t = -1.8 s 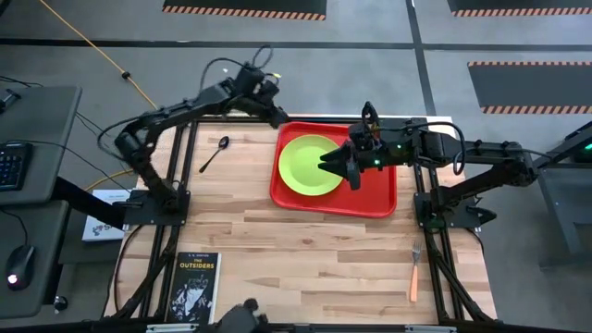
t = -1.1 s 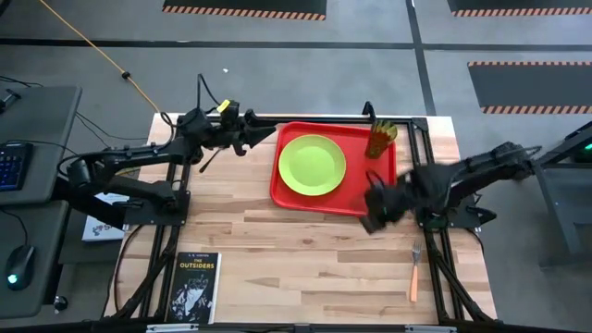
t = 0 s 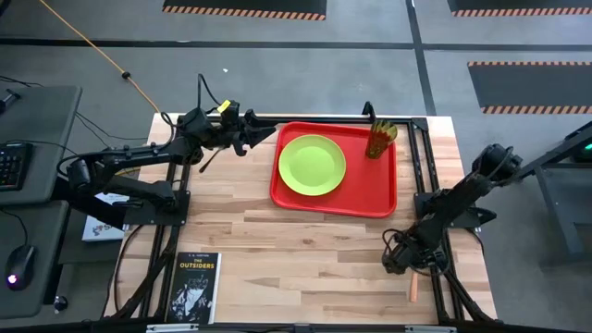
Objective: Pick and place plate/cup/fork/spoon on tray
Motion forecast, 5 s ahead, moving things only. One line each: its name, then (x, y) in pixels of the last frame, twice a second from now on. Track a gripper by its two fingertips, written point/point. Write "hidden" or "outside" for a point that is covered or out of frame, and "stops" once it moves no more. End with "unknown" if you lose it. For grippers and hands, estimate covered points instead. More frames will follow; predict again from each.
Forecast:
fork with peach handle: (414, 271) (413, 271) (411, 271) (410, 271) (400, 274) (398, 274) hidden (368, 188) (382, 182) (381, 185) (380, 187)
robot's right gripper: (404, 273)/(421, 269) (400, 277)/(414, 269) (404, 281)/(413, 268) (396, 272)/(411, 267) (396, 269)/(402, 269) (398, 269)/(399, 269) (369, 255)/(369, 255) (362, 195)/(362, 195) (381, 185)/(382, 185) stops

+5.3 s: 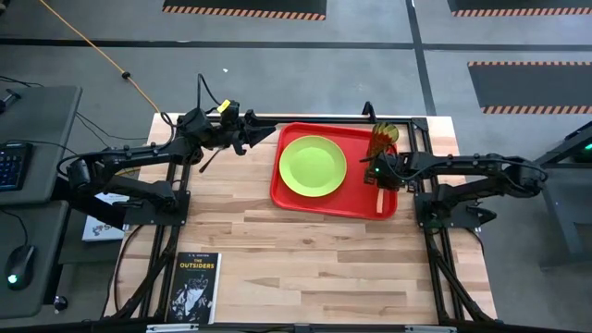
black spoon: (215, 154) (215, 154) (215, 154) (215, 154) (215, 154) (215, 154) (215, 154) (216, 154) (219, 159) (227, 151) (273, 170)
robot's left gripper: (278, 122)/(276, 128) (278, 122)/(276, 128) (276, 126)/(272, 132) (275, 125)/(271, 132) (231, 125)/(240, 130) (208, 147)/(218, 151) (211, 148)/(220, 152) (216, 153)/(220, 155) (220, 156)/(220, 156) (225, 144)/(225, 144) (276, 165)/(276, 165)
robot's right gripper: (380, 185)/(382, 186) (377, 184)/(384, 185) (366, 182)/(372, 182) (338, 160)/(340, 157) (335, 161)/(337, 158) (335, 164)/(337, 161) (335, 165)/(337, 162) (334, 168)/(336, 165) (332, 174)/(334, 171) (332, 174)/(334, 171) (335, 160)/(336, 158)

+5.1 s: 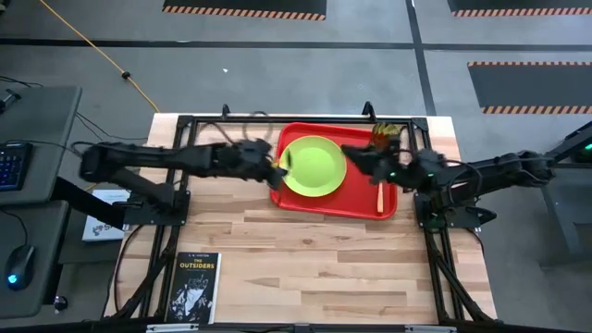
black spoon: (284, 176) (353, 191) (355, 191) (358, 191) (361, 190) stops
robot's left gripper: (287, 171)/(287, 171) (355, 185)/(355, 185) (356, 190)/(356, 190) (355, 188)/(355, 188) (355, 179)/(356, 179) (361, 169)/(364, 169) (315, 100)/(315, 100) (250, 96)/(250, 96) stops
robot's right gripper: (341, 151)/(340, 148) (381, 123)/(377, 119) (366, 129)/(365, 126) (365, 130)/(363, 127) (365, 130)/(363, 127) (365, 132)/(363, 128) (346, 161)/(345, 157) (377, 201)/(377, 201) (376, 187)/(376, 187) stops

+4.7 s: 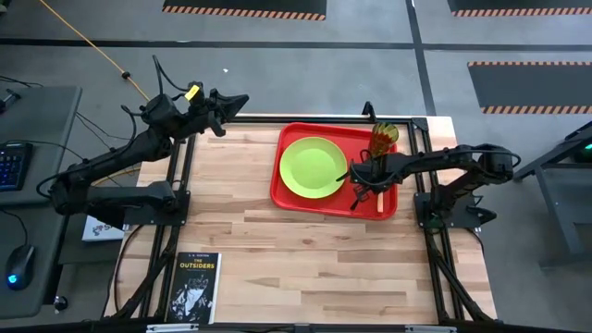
robot's left gripper: (248, 96)/(248, 96) (250, 101)/(250, 101) (257, 120)/(257, 120) (257, 122)/(257, 122) (257, 122)/(257, 122) (257, 122)/(257, 122) (257, 121)/(257, 121) (259, 126)/(259, 126) (265, 145)/(265, 145) (272, 143)/(272, 143) (277, 146)/(277, 146)
robot's right gripper: (376, 186)/(376, 186) (376, 188)/(376, 188) (378, 182)/(378, 182) (381, 173)/(381, 173) (380, 175)/(380, 175) (374, 176)/(374, 176) (368, 172)/(368, 172) (377, 170)/(377, 170) (366, 216)/(366, 216) (381, 228)/(381, 228) (387, 219)/(387, 219)

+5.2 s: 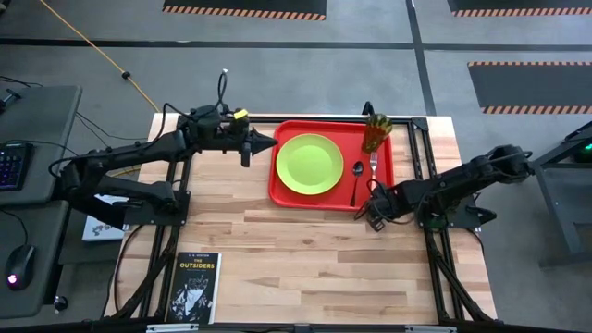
robot's left gripper: (277, 142)/(277, 142) (269, 136)/(269, 136) (261, 150)/(261, 150) (252, 158)/(252, 158) (237, 172)/(237, 172) (230, 179)/(230, 179) (234, 191)/(234, 191) (235, 202)/(235, 202) stops
robot's right gripper: (385, 213)/(385, 213) (387, 208)/(387, 208) (370, 227)/(370, 227) (344, 205)/(344, 205) (349, 187)/(349, 187) (350, 186)/(350, 186) (350, 185)/(350, 185) (350, 190)/(350, 190) (374, 191)/(374, 191) (391, 189)/(391, 189) (374, 187)/(374, 187)

